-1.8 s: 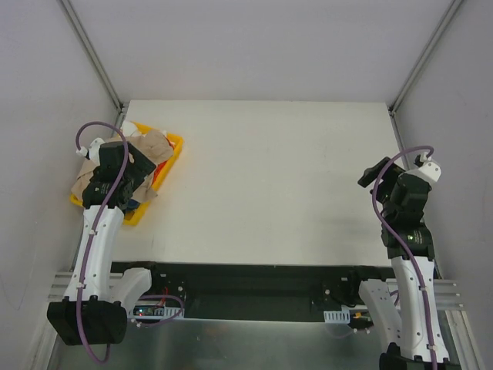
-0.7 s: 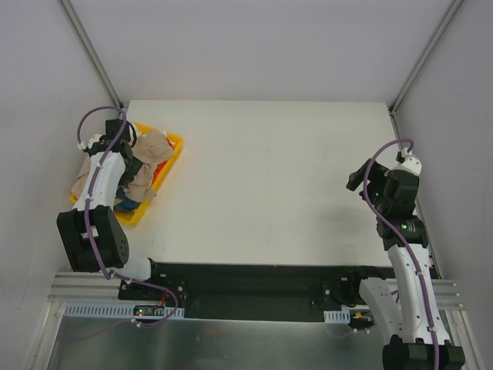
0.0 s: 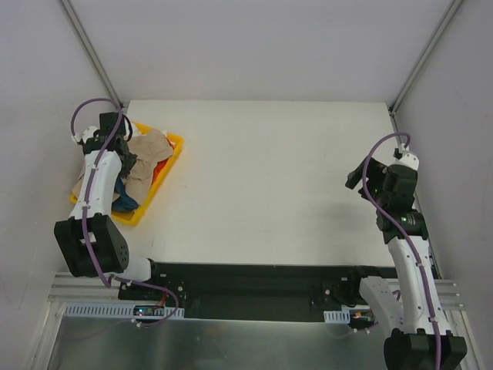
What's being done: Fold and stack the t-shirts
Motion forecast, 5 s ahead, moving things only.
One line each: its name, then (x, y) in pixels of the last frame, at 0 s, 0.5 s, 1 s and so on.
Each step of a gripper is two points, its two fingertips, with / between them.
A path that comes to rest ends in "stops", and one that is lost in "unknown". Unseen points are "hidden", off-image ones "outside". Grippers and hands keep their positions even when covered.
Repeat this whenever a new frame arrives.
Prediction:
beige t-shirt: (123, 166) (123, 166) (123, 166) (124, 165) (123, 147) (169, 113) (275, 129) (291, 181) (287, 197) (287, 194) (305, 177)
robot's left gripper: (124, 173)/(126, 170) (123, 172)/(126, 169) (121, 177)/(129, 169) (123, 173)/(124, 172) (101, 118)/(101, 117) (164, 52)/(165, 51) (282, 57)/(283, 57) (222, 127)/(234, 122) (200, 163)/(221, 153) (190, 181)/(212, 171) (188, 184)/(212, 176)
robot's right gripper: (350, 175)/(375, 187) (350, 175)/(375, 187) (349, 175)/(374, 188) (348, 176)/(373, 188) (349, 175)/(373, 187) (350, 175)/(375, 186) (352, 174)/(377, 186) (349, 179)/(375, 191) (316, 194)/(340, 201) (284, 217)/(306, 223) (318, 172)/(338, 185)

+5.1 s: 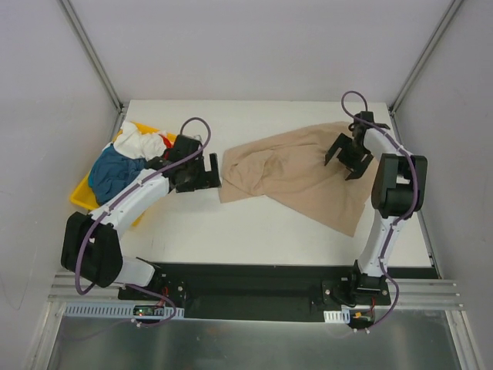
beige t-shirt: (312, 170) (312, 170) (313, 170) (317, 171) (321, 172) (320, 173) (319, 173) (319, 174) (318, 174) (292, 165) (297, 163)
robot's left gripper: (195, 188)/(220, 185) (212, 203)/(228, 210) (217, 195)/(230, 202) (228, 197)/(229, 198) (246, 202)/(247, 202) (249, 176)/(249, 176) (235, 177)/(235, 177) (232, 176)/(232, 176) (230, 177)/(230, 177) (216, 146)/(216, 146) (148, 103)/(148, 103)
robot's right gripper: (327, 165)/(346, 178) (337, 184)/(360, 197) (339, 193)/(364, 205) (342, 195)/(367, 207) (343, 205)/(368, 218) (346, 222)/(366, 242) (350, 226)/(369, 247) (356, 228)/(373, 246) (361, 233)/(362, 235) (383, 160)/(383, 160) (457, 124)/(457, 124)

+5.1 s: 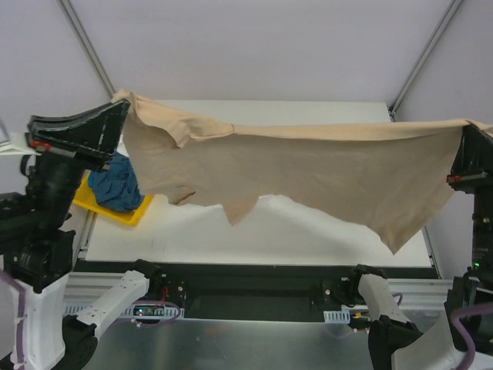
beige t-shirt: (300, 163) (288, 161) (297, 185) (303, 204) (300, 206) (287, 195) (279, 178) (283, 174) stops
robot's left gripper: (125, 95)/(126, 95) (156, 4)/(156, 4) (214, 105)/(238, 103) (226, 120)/(251, 119) (250, 174)/(273, 173) (231, 169)/(252, 163) (223, 149)/(243, 142) (222, 149)/(243, 143) (220, 162)/(244, 157) (212, 244)/(237, 240) (217, 261)/(230, 258)
robot's right gripper: (472, 123)/(472, 123) (460, 85)/(460, 85) (362, 131)/(382, 145) (352, 157)/(372, 172) (342, 181)/(362, 195) (327, 174)/(348, 185) (319, 147)/(339, 157) (319, 137)/(337, 148) (338, 152)/(362, 162) (351, 170)/(373, 185) (350, 170)/(372, 186)

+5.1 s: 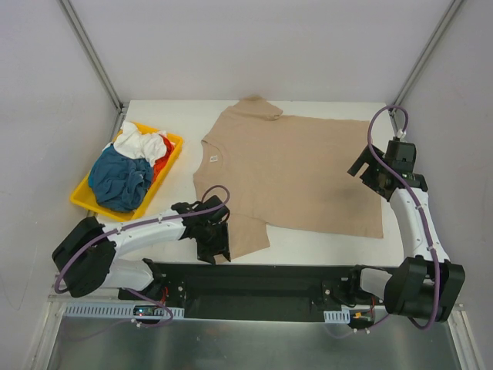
beige t-shirt: (283, 174) (283, 174) (283, 174) (285, 172) (285, 172) (285, 172) (286, 174) (287, 175) (290, 167) (291, 158) (291, 155)
robot's left gripper: (216, 262)/(230, 259) (220, 265)/(221, 264) (223, 257)/(223, 257) (226, 242)/(227, 242) (226, 234)/(227, 234) (228, 235)/(228, 235) (221, 253)/(222, 253) (223, 246)/(224, 246) (237, 196)/(238, 196) (234, 166)/(235, 166) (237, 148)/(238, 148)
robot's right gripper: (350, 171)/(372, 186) (347, 173)/(369, 189) (359, 196)/(381, 216) (358, 224)/(373, 248) (359, 227)/(366, 244) (362, 230)/(364, 234) (368, 230)/(368, 230) (370, 228)/(370, 228) (369, 200)/(369, 200) (373, 180)/(373, 180) (371, 168)/(372, 169)

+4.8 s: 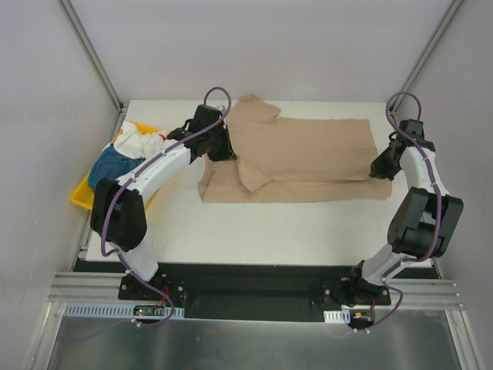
beige t-shirt: (291, 156) (291, 154) (291, 154) (290, 156) (285, 186) (283, 198) stops
robot's left gripper: (235, 157)/(236, 157) (224, 147)/(247, 142) (223, 169)/(246, 161) (222, 188)/(244, 179) (207, 216)/(229, 206) (204, 234)/(227, 223) (221, 223)/(236, 218) (228, 225)/(236, 222) (233, 220)/(236, 219) (240, 210)/(241, 209) (248, 200)/(249, 200)
robot's right gripper: (372, 175)/(373, 175) (360, 157)/(377, 172) (349, 165)/(369, 180) (335, 174)/(354, 189) (333, 207)/(352, 224) (338, 206)/(358, 223) (342, 197)/(363, 213) stops

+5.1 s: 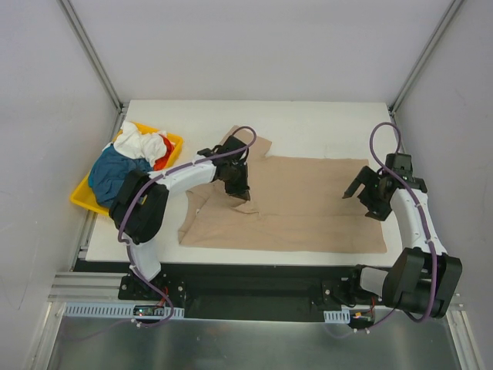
robot's left gripper: (249, 199)/(250, 199) (249, 193)/(257, 194) (252, 206)/(253, 206) (260, 194)/(260, 194) (252, 189)/(273, 193) (238, 190)/(262, 194) (218, 221)/(243, 220) (213, 228)/(238, 224) (217, 160)/(242, 155) (217, 114)/(238, 110) (224, 129)/(235, 126)
robot's right gripper: (345, 197)/(366, 213) (346, 198)/(367, 214) (345, 198)/(366, 214) (345, 198)/(366, 214) (344, 198)/(365, 214) (342, 197)/(362, 213) (331, 215)/(352, 230) (327, 223)/(348, 239) (338, 176)/(358, 191) (336, 175)/(357, 190) (335, 173)/(355, 187)

